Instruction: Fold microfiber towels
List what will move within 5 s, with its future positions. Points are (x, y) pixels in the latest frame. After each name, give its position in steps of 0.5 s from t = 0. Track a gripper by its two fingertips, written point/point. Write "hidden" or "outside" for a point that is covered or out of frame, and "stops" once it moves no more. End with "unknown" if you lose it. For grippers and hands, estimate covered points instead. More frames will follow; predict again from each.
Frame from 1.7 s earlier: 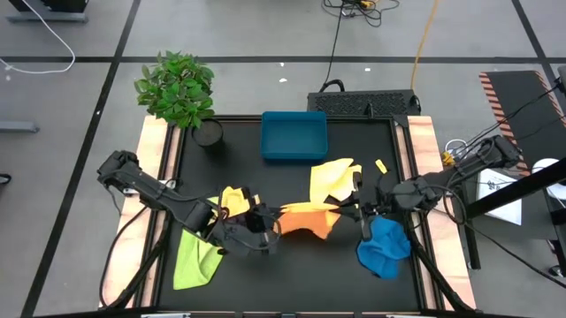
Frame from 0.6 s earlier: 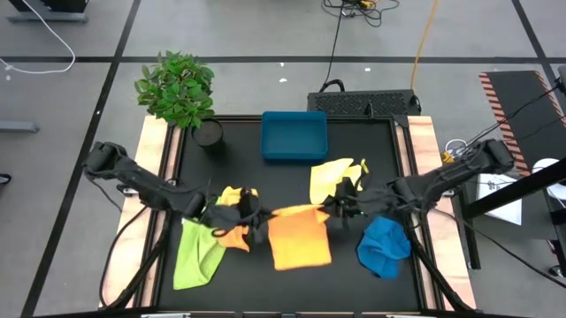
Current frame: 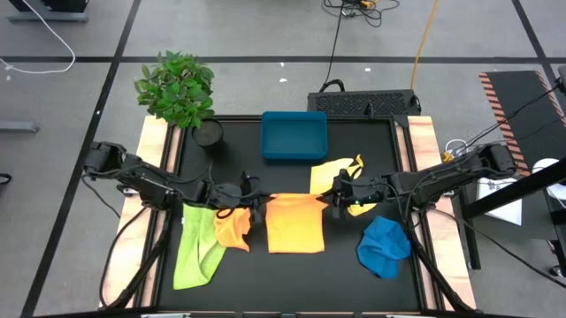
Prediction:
folded orange towel: (294, 223) (293, 228) (293, 230) (294, 232) (296, 236) (296, 238) (296, 238) (298, 238) (298, 238) (299, 236) (298, 220)
left gripper: (275, 197)/(275, 199) (271, 207)/(271, 209) (271, 222)/(271, 225) (270, 235)/(270, 238) (269, 240)/(267, 247) (269, 235)/(264, 246) (275, 218)/(265, 225) (281, 217)/(268, 223) (281, 218)/(270, 222) (280, 217)/(273, 219) (278, 202)/(275, 204)
right gripper: (316, 198)/(316, 200) (314, 207)/(314, 210) (314, 221)/(314, 224) (316, 234)/(316, 237) (317, 245)/(320, 250) (314, 238)/(317, 248) (315, 215)/(315, 223) (319, 217)/(319, 226) (320, 219)/(320, 225) (320, 219)/(321, 222) (318, 204)/(319, 206)

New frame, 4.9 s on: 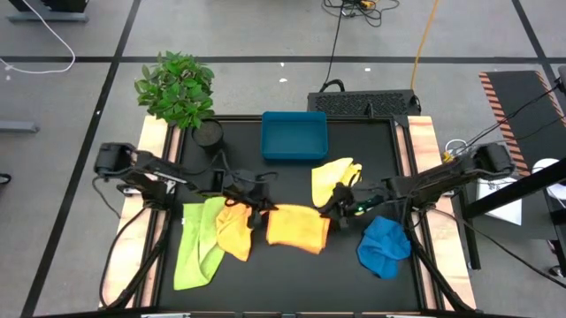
folded orange towel: (298, 227) (298, 190) (299, 154) (293, 140) (291, 138) (294, 140) stops
left gripper: (278, 208)/(275, 210) (277, 176)/(275, 178) (276, 143)/(276, 145) (271, 129)/(271, 132) (270, 126)/(270, 129) (272, 127)/(271, 130) (272, 129)/(272, 145) (269, 132)/(270, 149) (277, 133)/(274, 150) (278, 155)/(277, 167) (279, 178)/(280, 183)
right gripper: (317, 210)/(318, 213) (319, 177)/(320, 180) (321, 144)/(322, 146) (317, 131)/(317, 134) (314, 128)/(314, 131) (315, 128)/(315, 131) (314, 130)/(317, 146) (319, 129)/(320, 147) (321, 130)/(321, 147) (322, 155)/(322, 168) (324, 179)/(323, 189)

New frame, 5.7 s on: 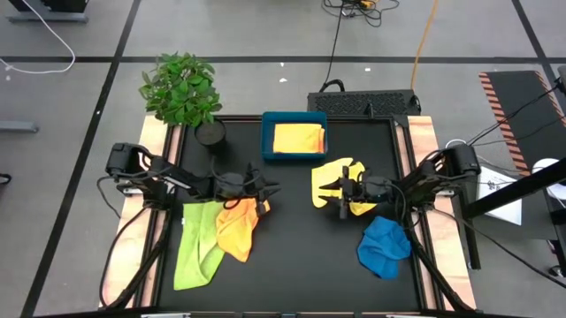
orange towel with white tag: (240, 221) (240, 221) (240, 221) (240, 221) (240, 221) (240, 221) (242, 221) (243, 220) (245, 221) (248, 223) (250, 226)
left gripper: (279, 183)/(281, 188) (282, 190)/(284, 195) (273, 225)/(274, 228) (267, 231)/(267, 238) (259, 239)/(256, 248) (251, 246)/(244, 259) (248, 254)/(241, 264) (246, 252)/(242, 259) (245, 248)/(244, 252) (246, 239)/(245, 243) (246, 231)/(246, 233)
right gripper: (319, 187)/(318, 197) (308, 194)/(308, 196) (302, 210)/(302, 212) (299, 220)/(298, 226) (296, 225)/(295, 235) (295, 225)/(294, 235) (295, 225)/(294, 235) (288, 230)/(287, 241) (281, 233)/(282, 244) (276, 231)/(278, 243) (271, 230)/(275, 242)

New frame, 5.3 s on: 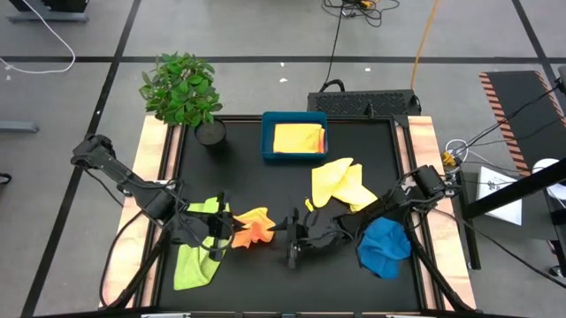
orange towel with white tag: (252, 227) (256, 223) (255, 218) (254, 219) (264, 232) (275, 254) (275, 256) (277, 239) (279, 231) (280, 228) (280, 223)
left gripper: (247, 225)/(247, 228) (257, 210)/(257, 214) (244, 214)/(248, 219) (242, 214)/(247, 219) (237, 226)/(241, 231) (229, 243)/(233, 248) (230, 238)/(233, 243) (238, 216)/(238, 219) (241, 207)/(241, 210) (243, 205)/(243, 209) (245, 203)/(244, 207)
right gripper: (268, 229)/(272, 241) (269, 208)/(272, 224) (282, 208)/(280, 224) (286, 214)/(283, 224) (292, 230)/(292, 232) (311, 251)/(311, 254) (321, 249)/(321, 251) (326, 221)/(327, 223) (329, 207)/(330, 209) (330, 197)/(331, 201) (325, 192)/(327, 199)

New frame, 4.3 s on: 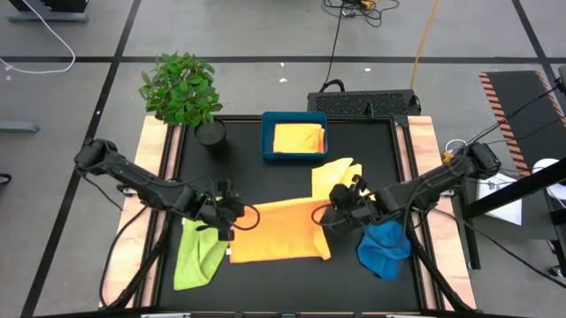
left gripper: (242, 207)/(241, 210) (245, 203)/(244, 207) (245, 203)/(244, 207) (246, 203)/(245, 207) (246, 202)/(245, 208) (247, 203)/(246, 211) (247, 213)/(245, 226) (248, 228)/(244, 243) (250, 243)/(242, 259) (248, 246)/(240, 262) (246, 250)/(239, 263)
right gripper: (330, 204)/(331, 207) (329, 187)/(331, 192) (318, 198)/(321, 211) (319, 202)/(321, 215) (319, 207)/(321, 219) (319, 212)/(321, 225) (316, 223)/(319, 237) (315, 235)/(319, 247) (317, 244)/(321, 254) (325, 243)/(327, 254) (329, 243)/(331, 254)

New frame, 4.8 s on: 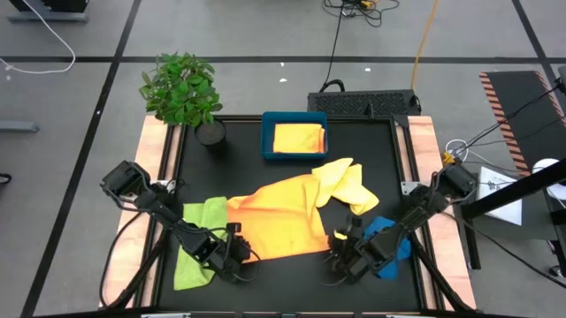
orange towel with white tag: (277, 220) (277, 220) (276, 220) (274, 219) (274, 219) (278, 220) (283, 228) (282, 236) (278, 238) stops
left gripper: (247, 248)/(239, 263) (246, 253)/(240, 263) (245, 258)/(242, 263) (244, 261)/(242, 263) (244, 261)/(242, 263) (244, 261)/(242, 264) (241, 267)/(239, 270) (235, 274)/(231, 278) (232, 270)/(224, 280) (224, 268)/(215, 281) (217, 272)/(209, 283)
right gripper: (329, 242)/(331, 254) (329, 243)/(331, 254) (327, 245)/(329, 253) (315, 245)/(319, 250) (321, 245)/(322, 249) (330, 249)/(331, 252) (339, 258)/(341, 261) (341, 267)/(341, 272) (335, 269)/(337, 277) (330, 268)/(336, 277) (326, 266)/(334, 276)

